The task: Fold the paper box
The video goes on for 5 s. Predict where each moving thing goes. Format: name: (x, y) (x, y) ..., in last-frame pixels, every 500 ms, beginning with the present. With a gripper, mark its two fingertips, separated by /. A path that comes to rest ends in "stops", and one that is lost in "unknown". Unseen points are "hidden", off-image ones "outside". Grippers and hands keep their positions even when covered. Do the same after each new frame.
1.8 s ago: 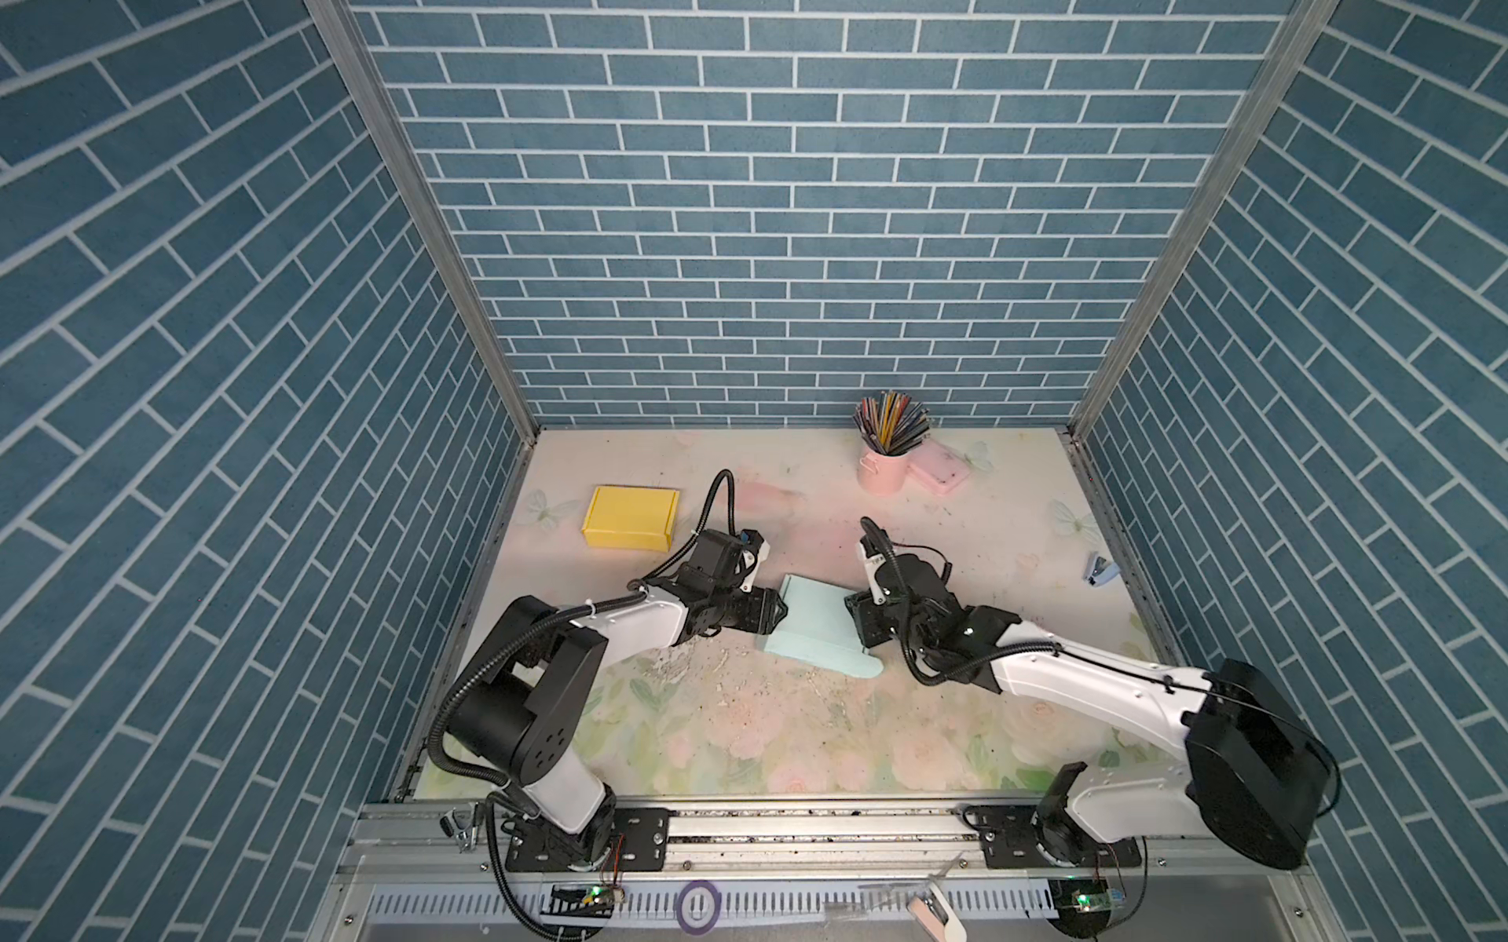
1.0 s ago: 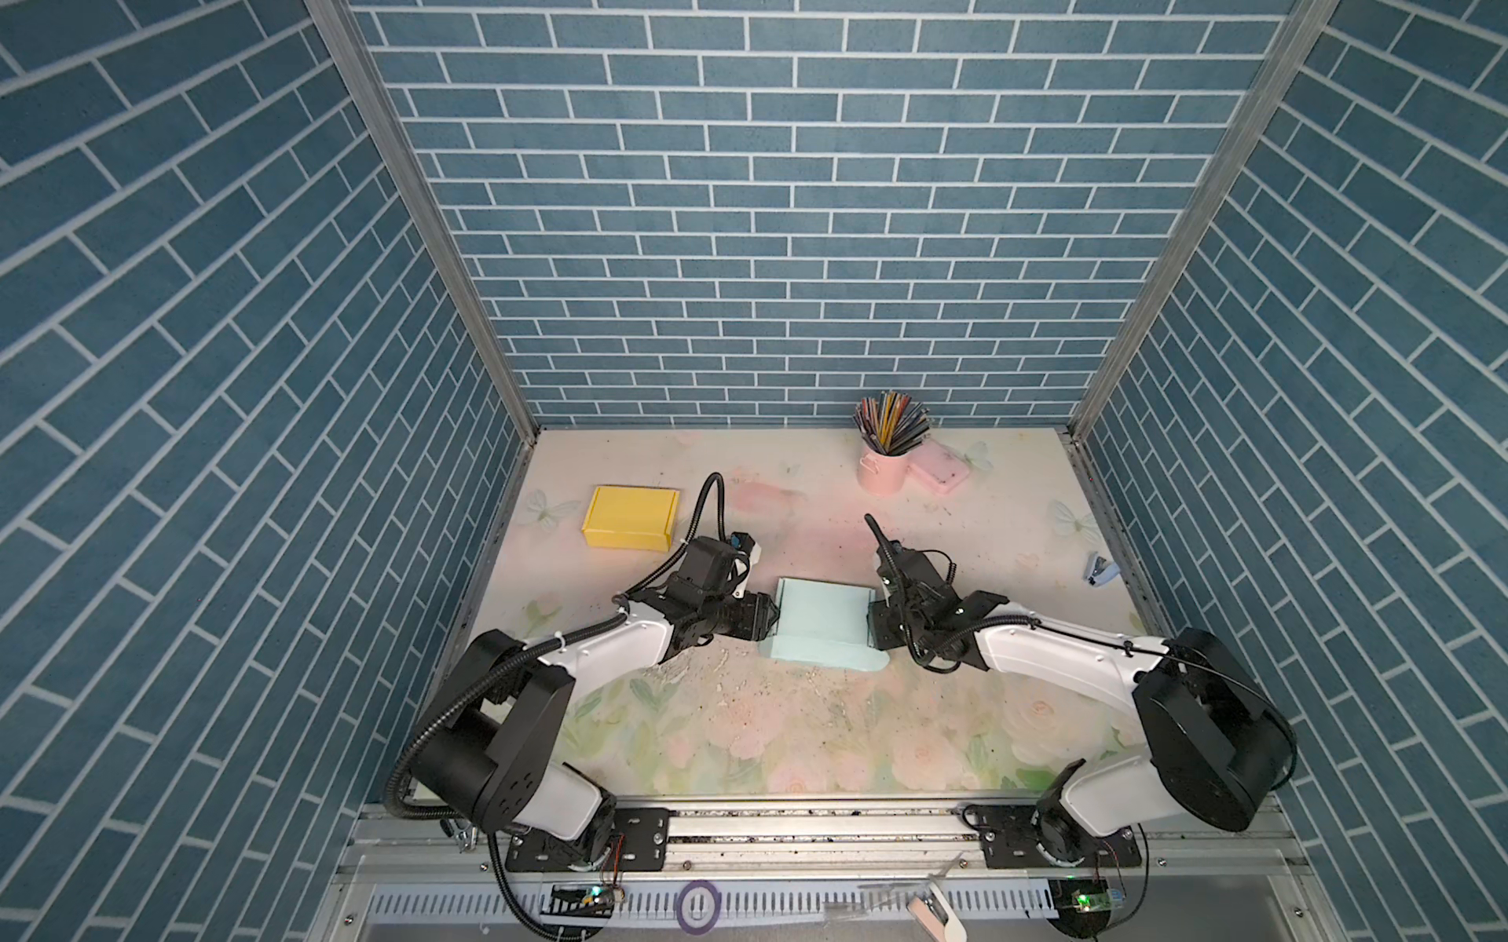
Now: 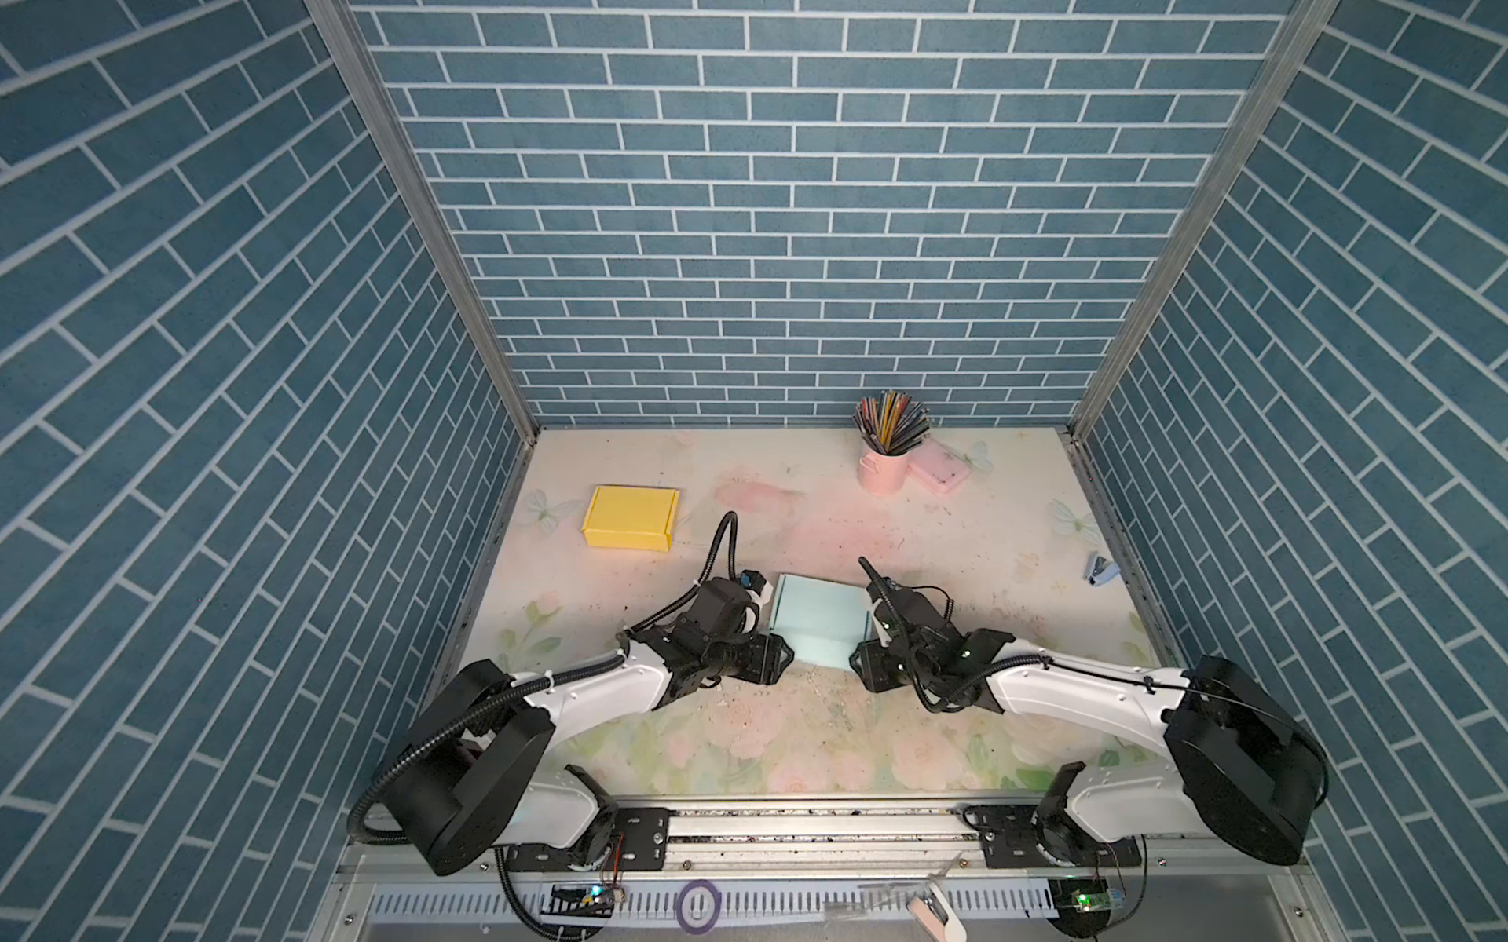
robot's left gripper: (761, 649)/(793, 656) (781, 651)/(810, 658) (758, 641)/(793, 650) (769, 646)/(802, 656) (773, 646)/(805, 654) (777, 642)/(808, 648) (775, 650)/(800, 655) (778, 633)/(801, 637) stops
robot's right gripper: (851, 662)/(873, 657) (847, 662)/(869, 658) (849, 661)/(871, 656) (847, 657)/(868, 653) (846, 657)/(867, 652) (846, 656)/(869, 652) (845, 658)/(868, 653) (851, 648)/(878, 642) (863, 564)/(892, 557) (828, 573)/(851, 564) (838, 581)/(862, 572)

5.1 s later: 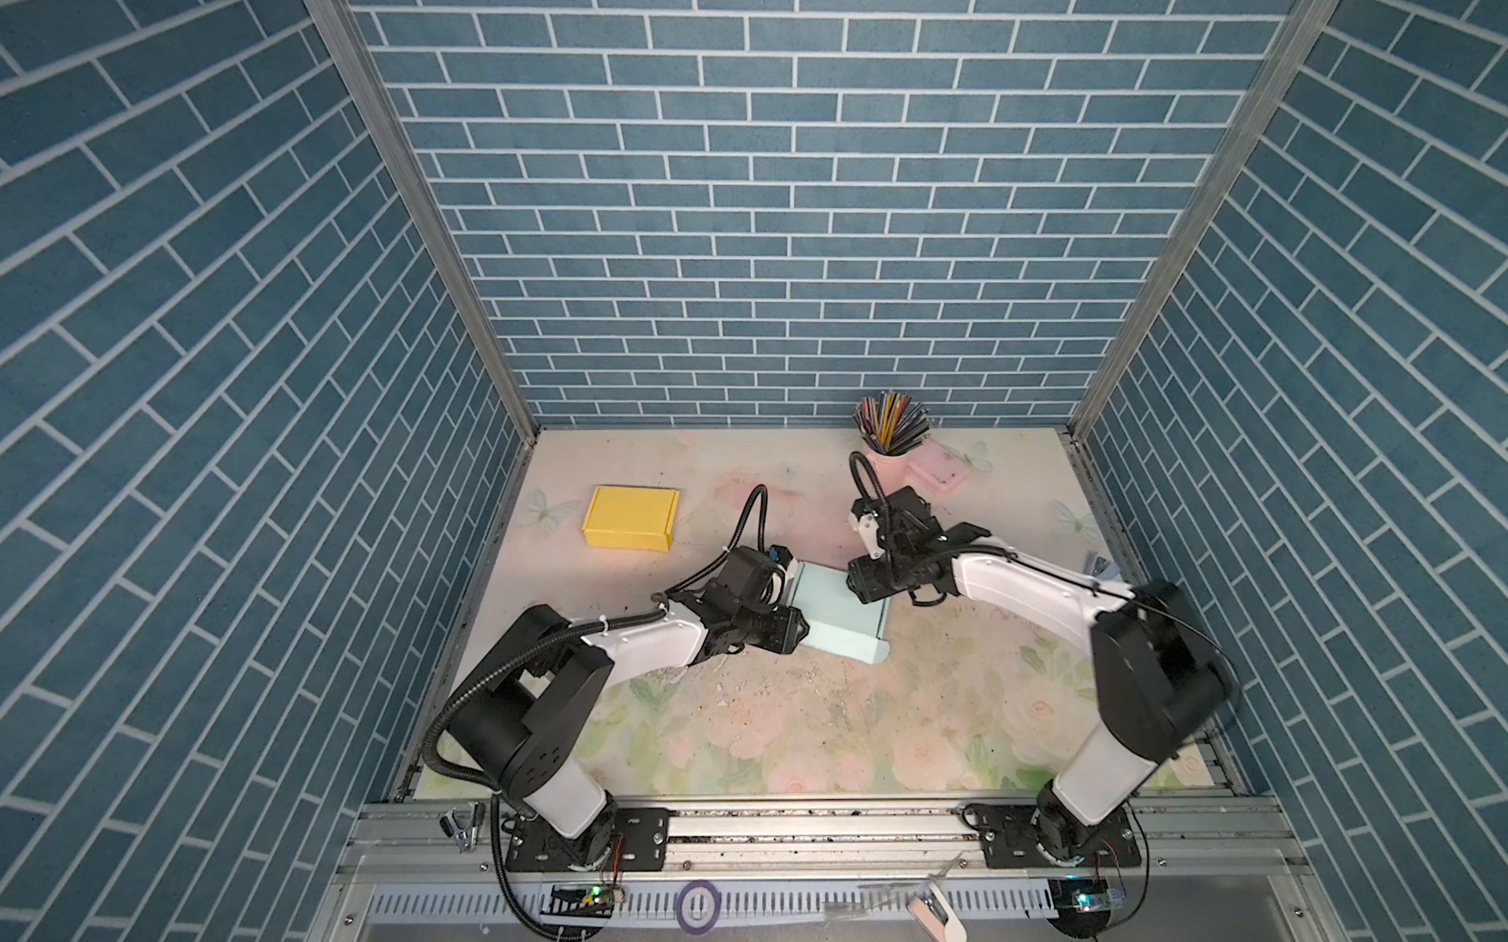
robot's left gripper: (785, 623)/(807, 629) (784, 622)/(810, 630) (782, 632)/(810, 639) (791, 631)/(818, 638) (791, 631)/(818, 637) (793, 633)/(820, 639) (797, 634)/(823, 639) (798, 637)/(823, 642) (792, 634)/(822, 640) (785, 577)/(818, 585) (805, 549)/(837, 559)
robot's right gripper: (850, 583)/(877, 573) (894, 654)/(929, 649) (861, 668)/(894, 663) (848, 672)/(880, 666) (872, 667)/(908, 661) (855, 653)/(889, 647) (855, 655)/(888, 649) (861, 651)/(890, 646) stops

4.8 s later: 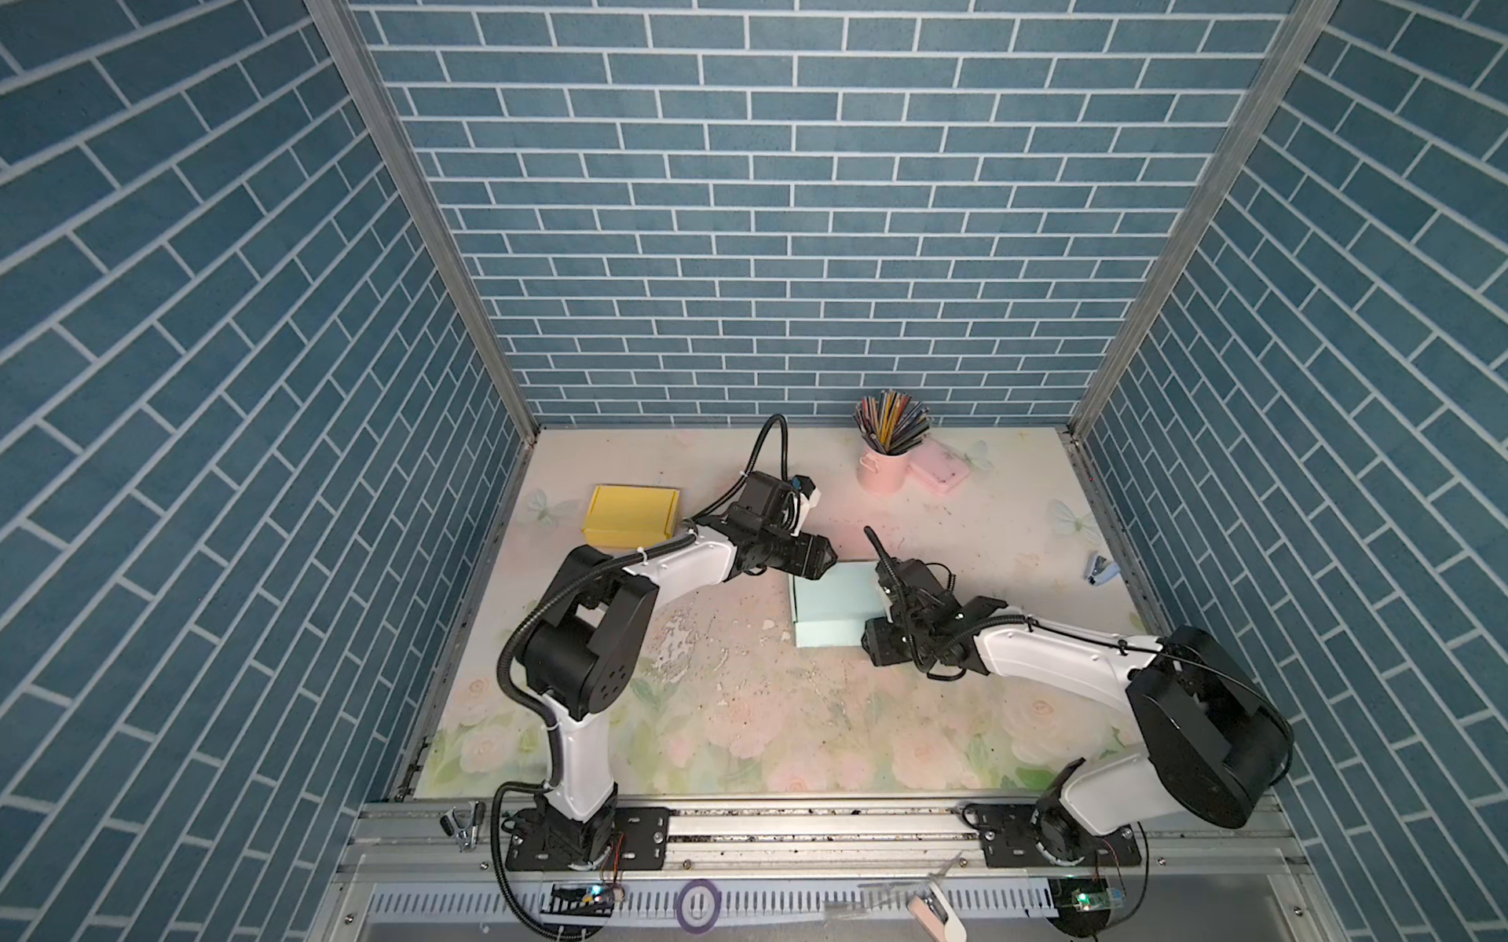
light blue paper box: (836, 605) (834, 604) (831, 603) (827, 624) (825, 636) (822, 641) (822, 638) (833, 640) stops
robot's left gripper: (801, 548)/(834, 558) (812, 555)/(840, 565) (820, 560)/(843, 569) (817, 584)/(839, 592) (813, 595)/(835, 601) (815, 604)/(837, 609) (817, 603)/(839, 609) (818, 619)/(839, 623) (817, 619)/(840, 622) (805, 630)/(832, 634) (801, 657)/(829, 663)
robot's right gripper: (865, 642)/(891, 638) (863, 637)/(888, 632) (863, 628)/(887, 622) (867, 648)/(891, 642) (898, 646)/(900, 646) (876, 652)/(877, 652) (868, 656)/(869, 656) (881, 646)/(882, 646) (879, 639)/(880, 639) (889, 660)/(891, 659) (870, 696)/(871, 696)

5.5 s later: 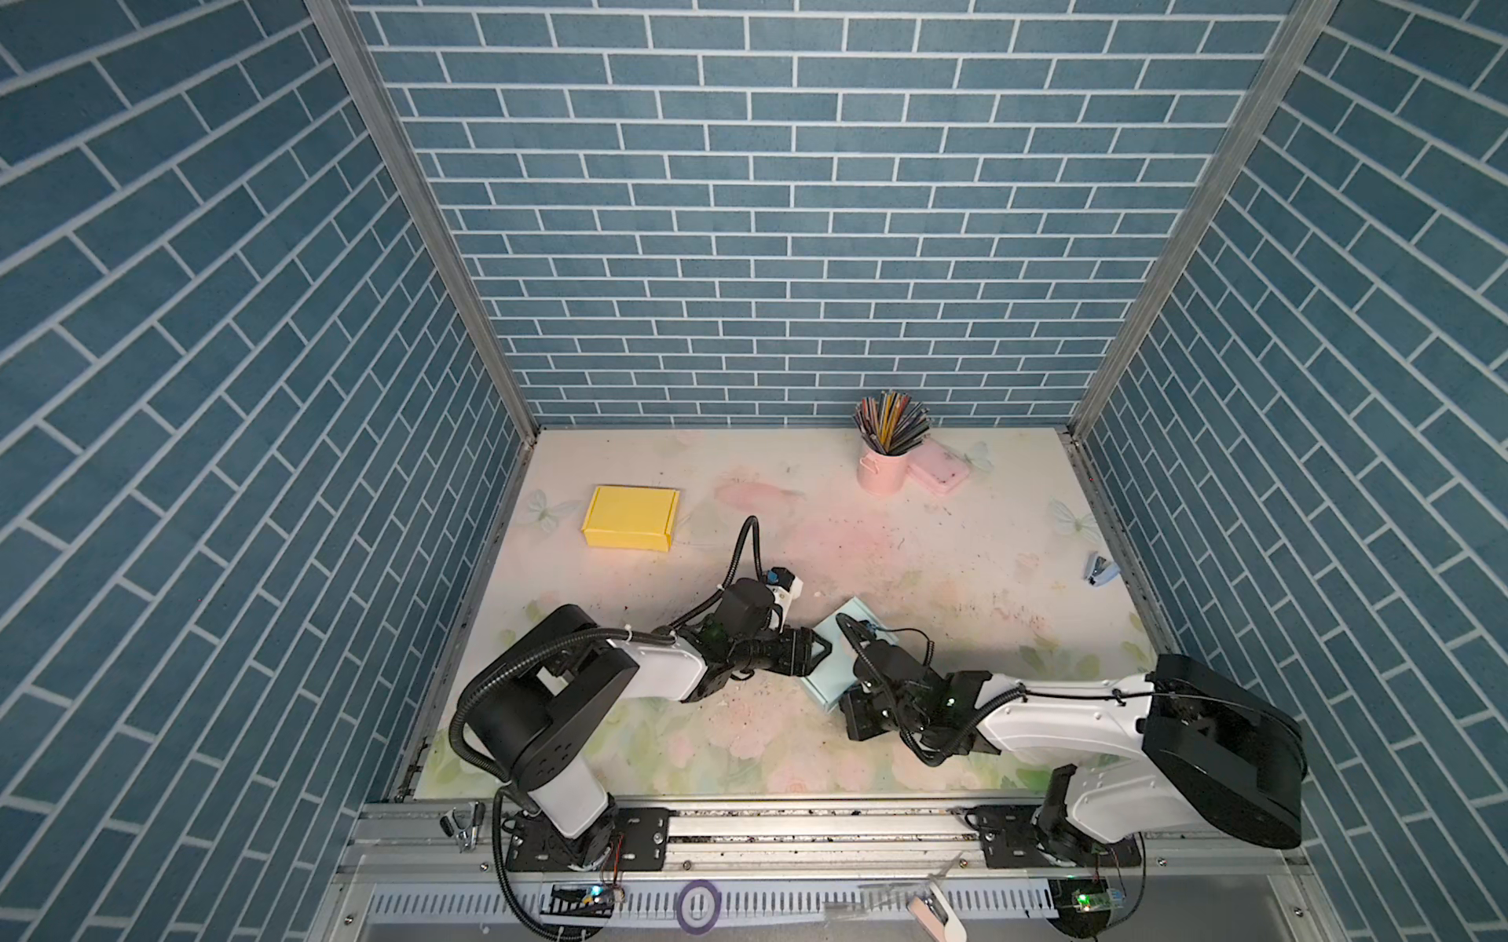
light blue paper box: (846, 655) (836, 669) (834, 664) (829, 661) (818, 648) (803, 579) (794, 530) stops
robot's left gripper: (803, 645)/(832, 651) (776, 613)/(812, 620) (766, 675)/(803, 689) (786, 684)/(809, 690) (772, 646)/(794, 649) (761, 577)/(782, 576) (754, 531)/(773, 528) (748, 521)/(773, 517) (743, 512)/(786, 506) (696, 545)/(747, 546) (638, 602)/(697, 599)
robot's right gripper: (841, 703)/(842, 703) (809, 720)/(820, 715) (872, 646)/(903, 642) (857, 658)/(886, 654) (837, 659)/(866, 654) (819, 584)/(847, 581) (806, 534)/(832, 533) (800, 522)/(826, 521) (796, 513)/(839, 507) (851, 557)/(897, 544) (922, 586)/(980, 576)

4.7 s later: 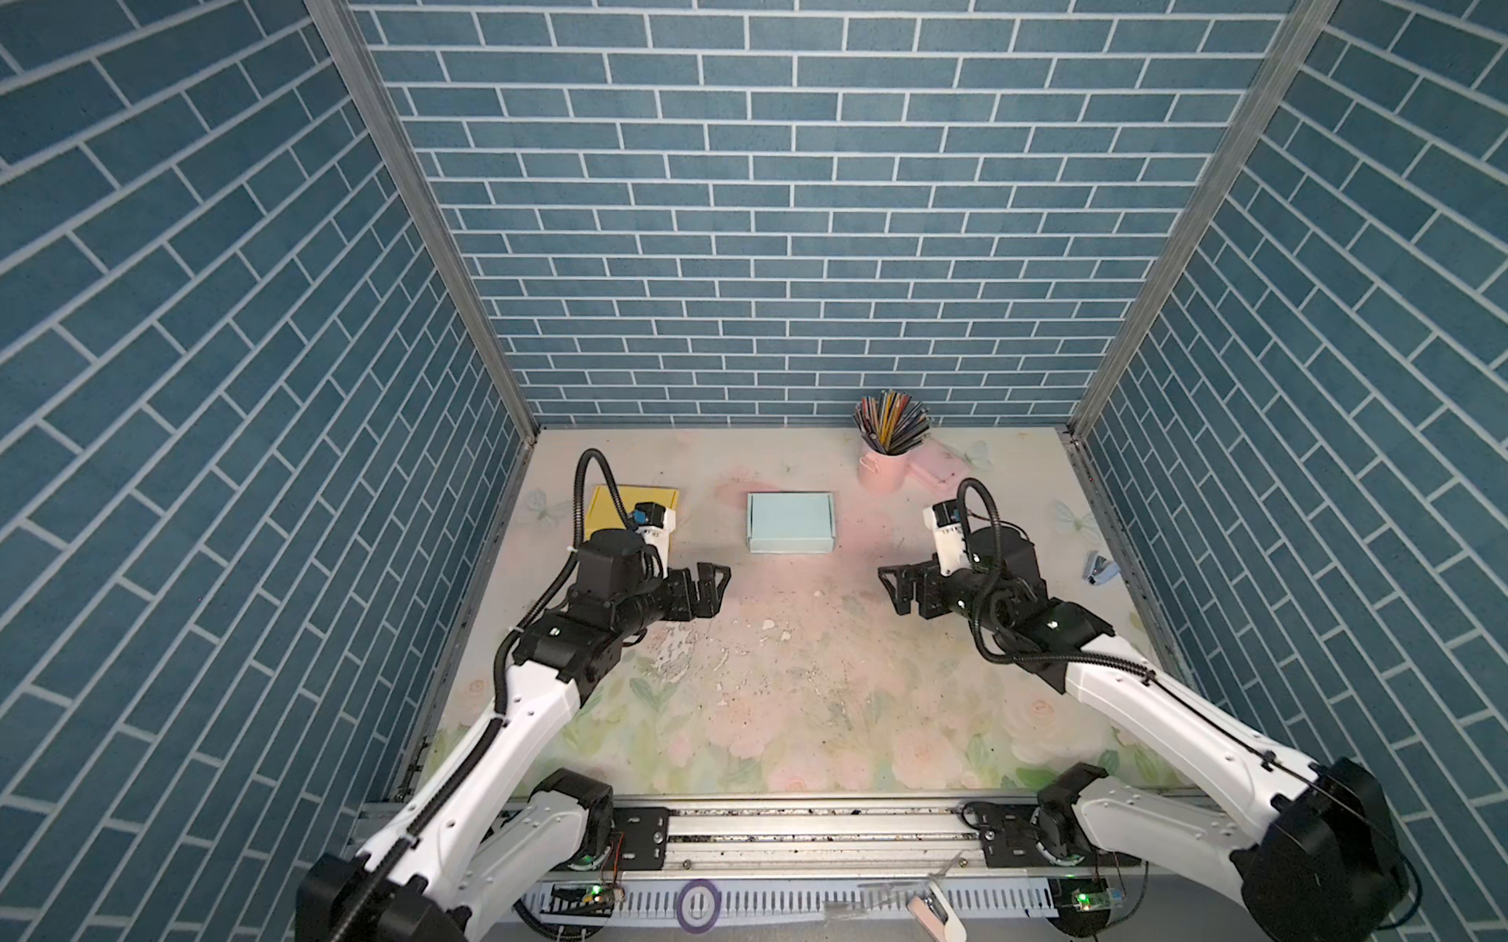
robot's left gripper: (674, 573)/(728, 574) (617, 608)/(679, 601) (570, 608)/(638, 602) (563, 596)/(629, 590) (570, 578)/(634, 573) (573, 578)/(635, 572) (577, 565)/(637, 560) (569, 563)/(628, 556) (580, 561)/(637, 556) stops
robot's right gripper: (883, 572)/(934, 559) (949, 591)/(1011, 585) (1007, 596)/(1076, 604) (1023, 601)/(1092, 613) (1031, 594)/(1097, 611) (1032, 585)/(1096, 604) (1030, 579)/(1092, 597) (1030, 562)/(1090, 580) (1024, 557)/(1083, 574) (1016, 552)/(1074, 565) (1016, 552)/(1074, 565)

